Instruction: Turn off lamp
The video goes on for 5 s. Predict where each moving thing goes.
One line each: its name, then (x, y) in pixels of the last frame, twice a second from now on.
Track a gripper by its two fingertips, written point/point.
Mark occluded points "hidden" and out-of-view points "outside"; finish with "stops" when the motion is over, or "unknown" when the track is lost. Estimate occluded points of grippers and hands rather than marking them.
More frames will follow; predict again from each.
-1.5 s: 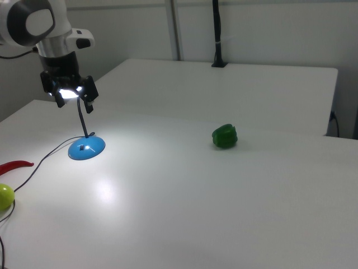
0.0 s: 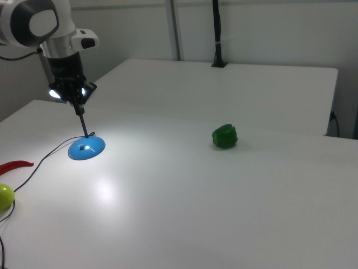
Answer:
gripper: (82, 114)/(82, 114) (80, 118)/(79, 118) (75, 126)/(75, 126) (76, 137)/(76, 137) (79, 145)/(78, 145) (81, 148)/(81, 148) (84, 151)/(84, 151) (82, 144)/(82, 144) (85, 139)/(85, 139) (82, 142)/(82, 142) (83, 146)/(82, 146)

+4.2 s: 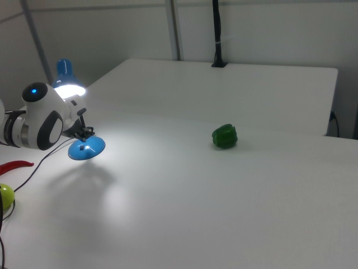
gripper: (85, 140)/(85, 140) (82, 144)/(82, 144) (83, 146)/(83, 146) (83, 148)/(83, 148) (82, 148)/(82, 148) (82, 148)/(82, 148) (82, 149)/(82, 149) (80, 154)/(80, 154) (73, 159)/(67, 159) (78, 146)/(52, 144) (84, 126)/(58, 121)

